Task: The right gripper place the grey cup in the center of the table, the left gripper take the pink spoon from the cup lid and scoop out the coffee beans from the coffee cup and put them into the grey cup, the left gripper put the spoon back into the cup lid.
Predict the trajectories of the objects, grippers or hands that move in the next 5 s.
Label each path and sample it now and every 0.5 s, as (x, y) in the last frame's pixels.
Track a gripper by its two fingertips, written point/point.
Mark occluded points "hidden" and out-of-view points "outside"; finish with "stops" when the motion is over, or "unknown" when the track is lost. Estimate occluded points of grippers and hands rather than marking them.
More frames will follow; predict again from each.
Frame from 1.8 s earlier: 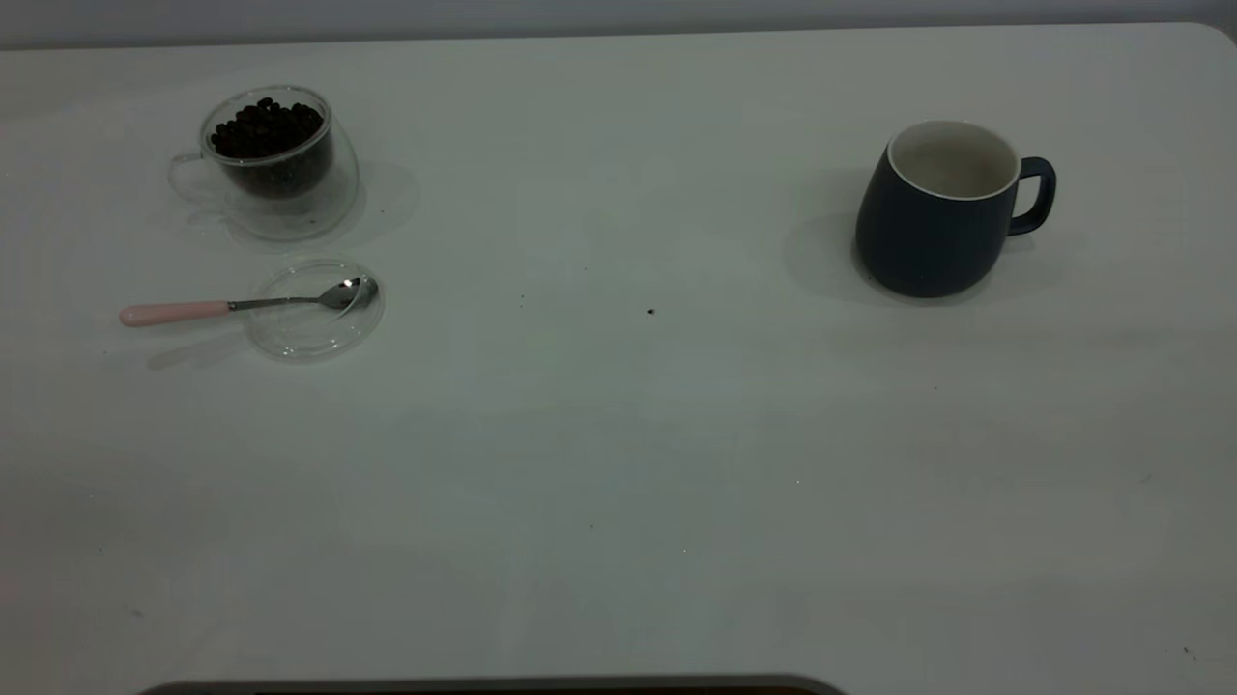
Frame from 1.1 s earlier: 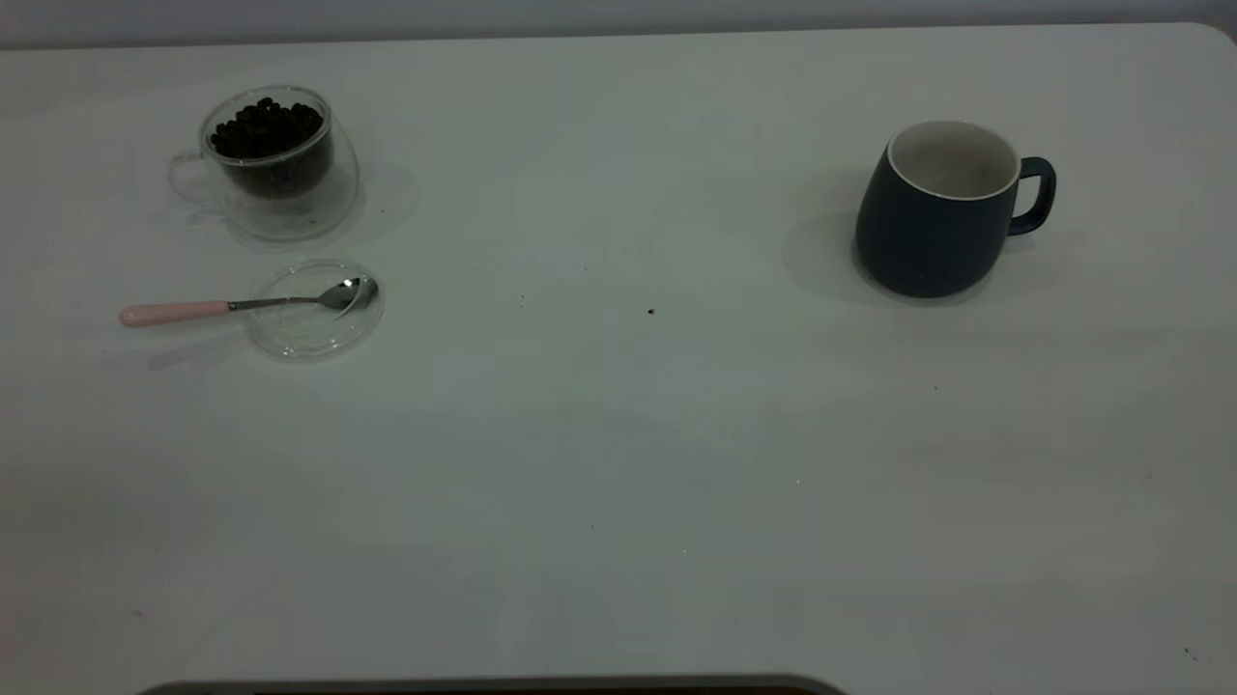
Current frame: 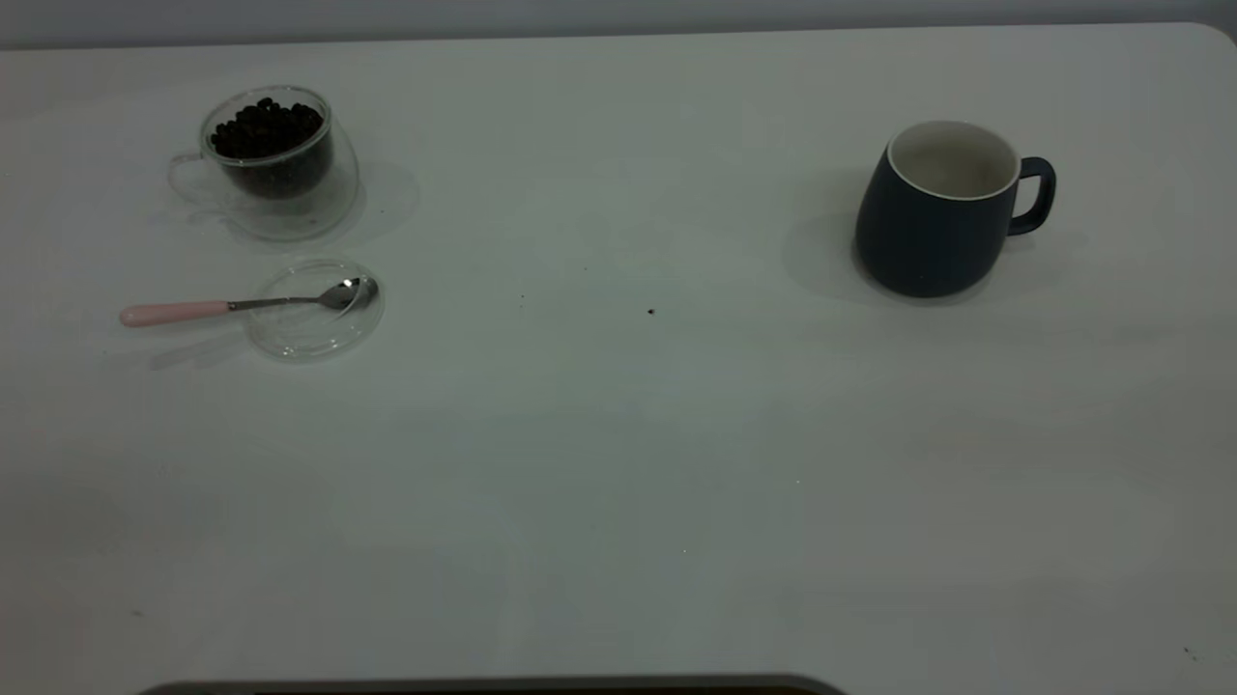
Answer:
dark grey mug: (947, 208) (947, 208) (947, 208) (947, 208) (947, 207) (872, 211) (740, 224) (646, 236) stops
robot's right gripper: outside outside outside (1180, 200)/(1199, 126) (1071, 217)/(1080, 154) (989, 236)/(991, 173) (789, 258)/(799, 192) (695, 187)/(726, 124) outside outside outside

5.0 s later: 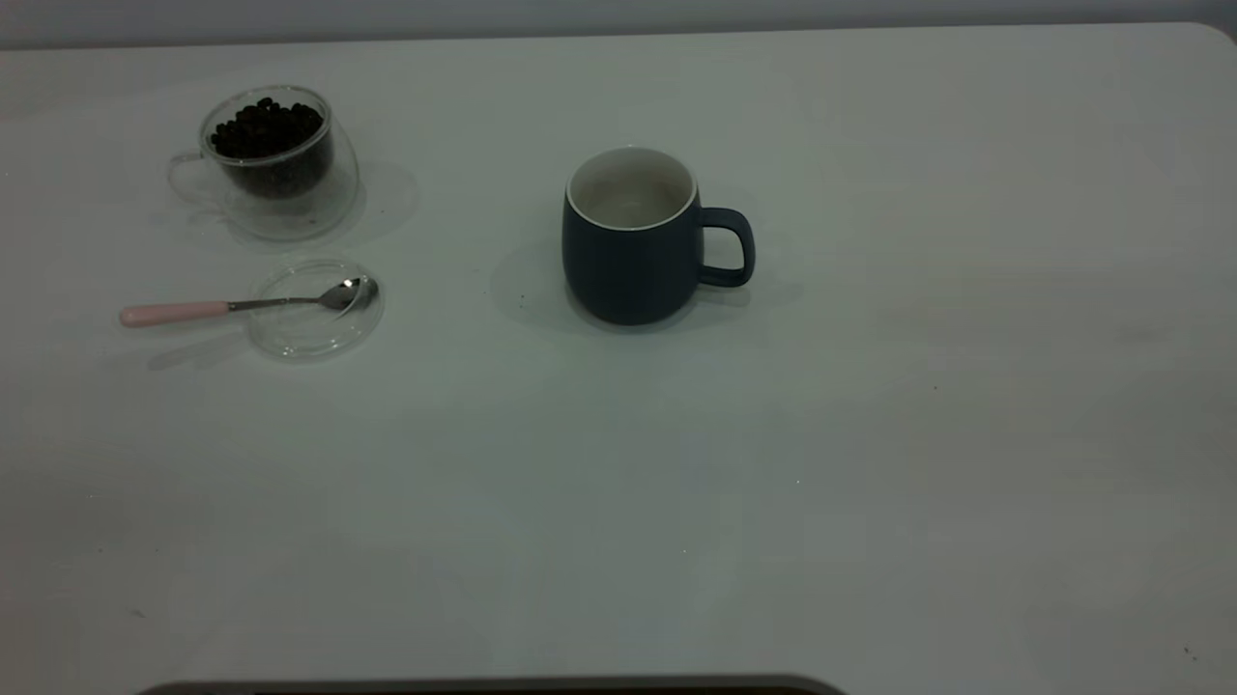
robot's left gripper: outside outside outside outside outside outside outside outside outside outside (7, 345)/(17, 270)

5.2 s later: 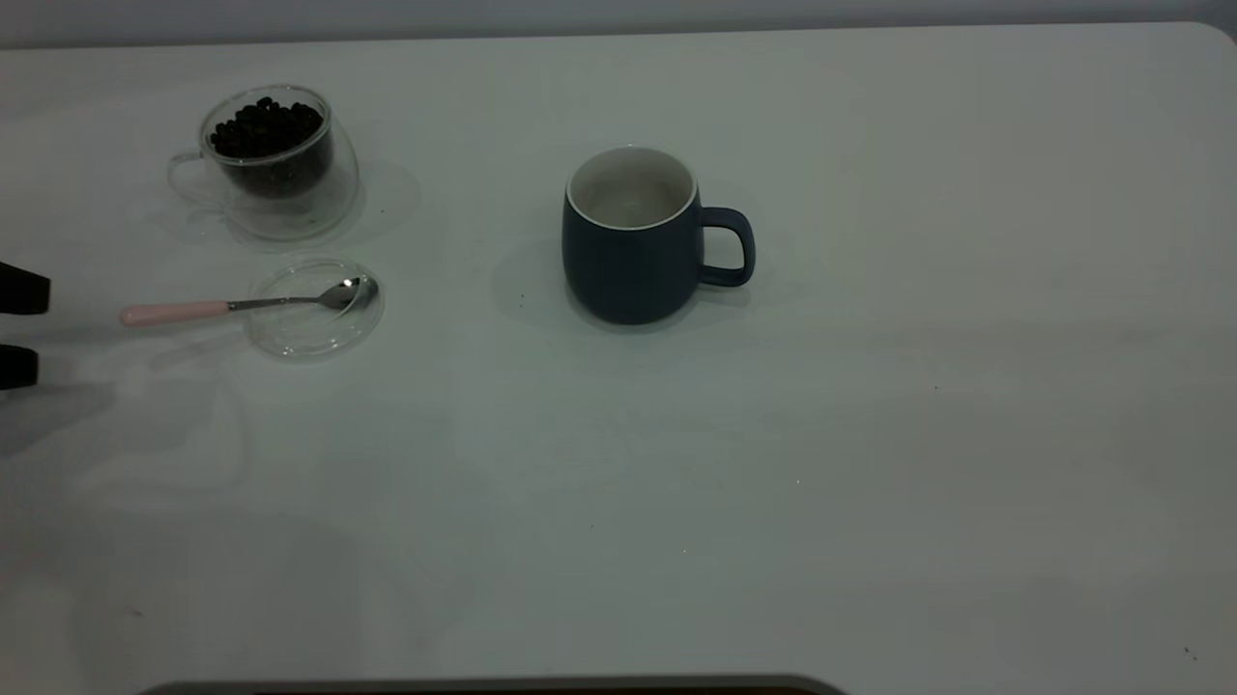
pink-handled spoon: (249, 303) (249, 302) (249, 301) (253, 291) (255, 291) (227, 236) (190, 162) (153, 88) (162, 106) (188, 126) (175, 140)
robot's left gripper: (18, 370)/(30, 298) (129, 355)/(144, 291) (175, 327)/(185, 265) (181, 302)/(182, 253) (179, 296)/(181, 284) (143, 269)/(145, 257) (6, 40)/(10, 30) (44, 7)/(53, 4) (83, 72)/(92, 70) (118, 98)/(126, 93) (108, 133)/(113, 124)

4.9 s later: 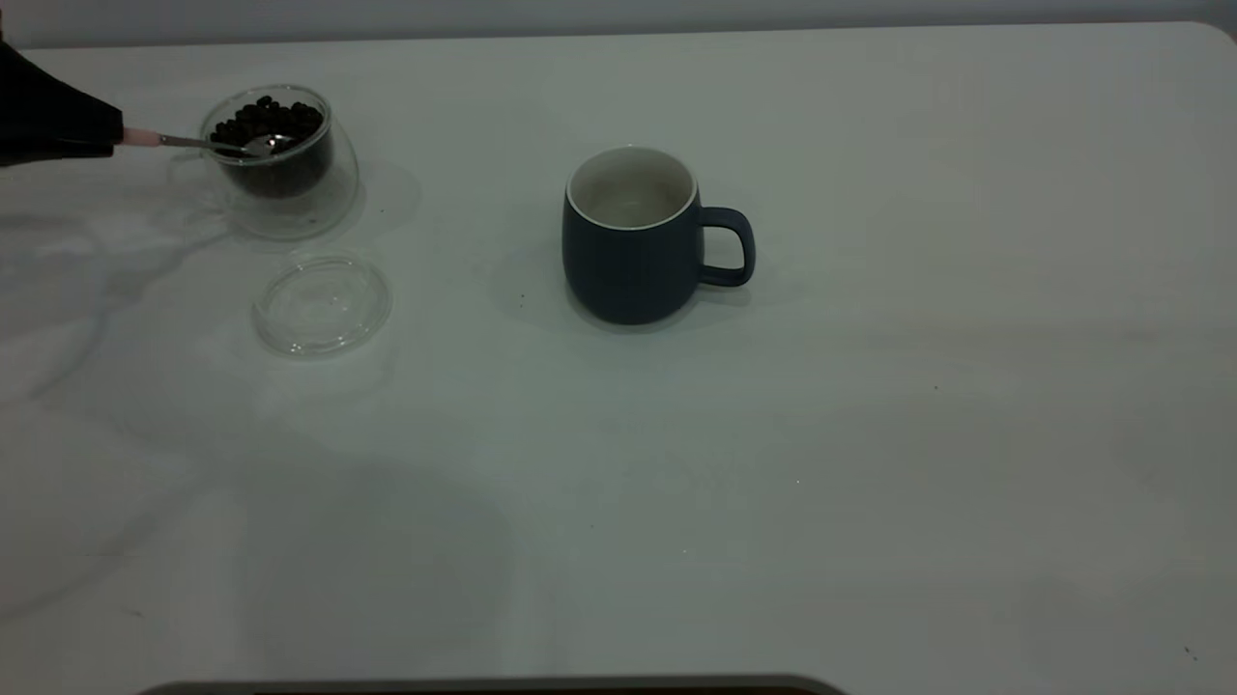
pink-handled spoon: (176, 141) (172, 134) (167, 128) (161, 132) (166, 133) (176, 106) (274, 87) (403, 83) (476, 95) (510, 112) (520, 139)
robot's left gripper: (105, 132)/(111, 123) (126, 137)/(127, 125) (95, 134)/(94, 121) (86, 144)/(85, 131) (98, 151)/(96, 137) (97, 127)/(95, 112) (199, 97)/(198, 82) (341, 89)/(341, 74) (411, 101)/(412, 86) (440, 112)/(442, 98) (450, 144)/(453, 132)

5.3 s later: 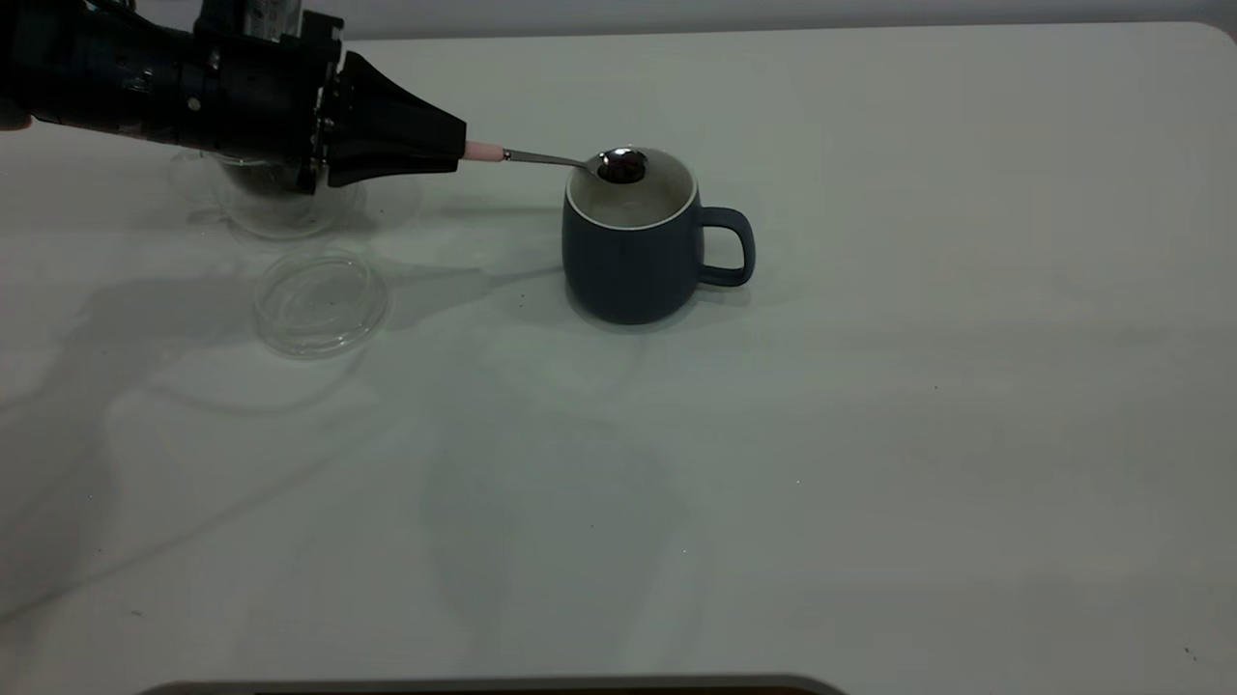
pink-handled spoon: (526, 156) (536, 126) (501, 97) (323, 74) (170, 153) (163, 230) (192, 283) (235, 295) (249, 292) (265, 301) (270, 303)
robot's left gripper: (461, 153)/(466, 143) (474, 137)/(478, 135) (443, 90)/(444, 83) (243, 52)/(243, 42) (54, 147)/(54, 136) (77, 243)/(78, 233) (91, 269)/(94, 259) (155, 289)/(158, 279) (172, 292)/(178, 278) (198, 309)/(215, 284) (127, 259)/(155, 239)

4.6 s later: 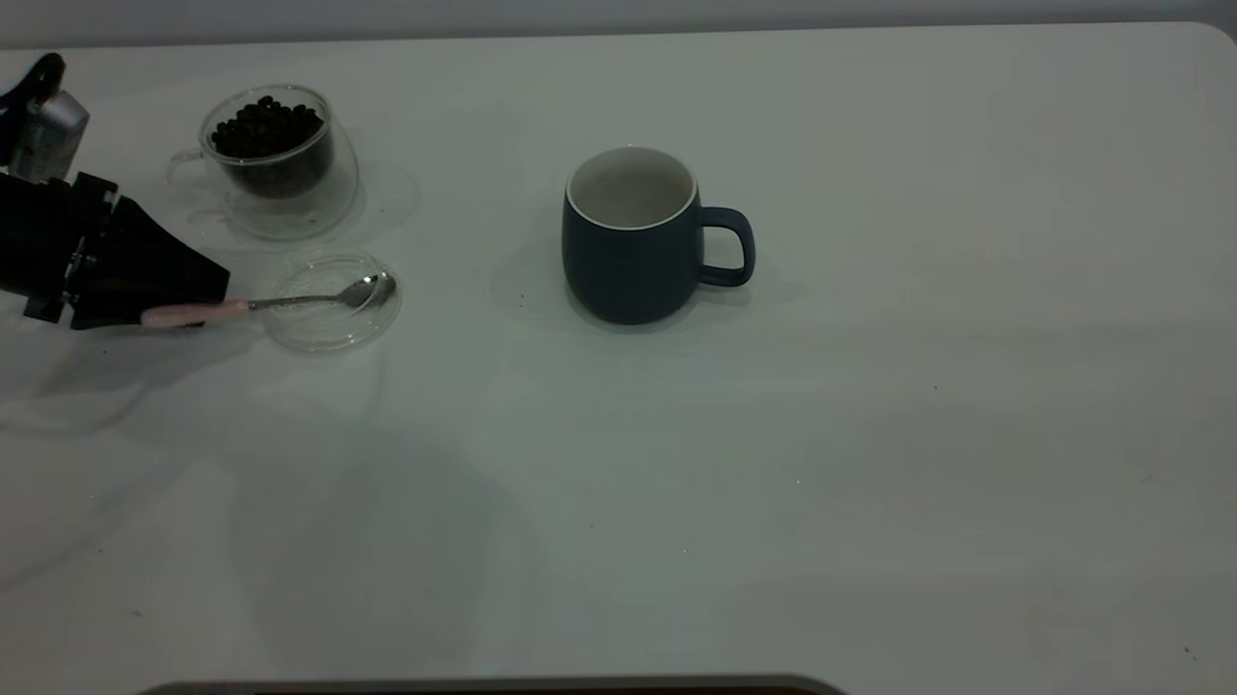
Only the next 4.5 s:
robot's left gripper: (199, 310)/(218, 287) (90, 228)/(122, 211) outside outside outside outside outside outside outside outside

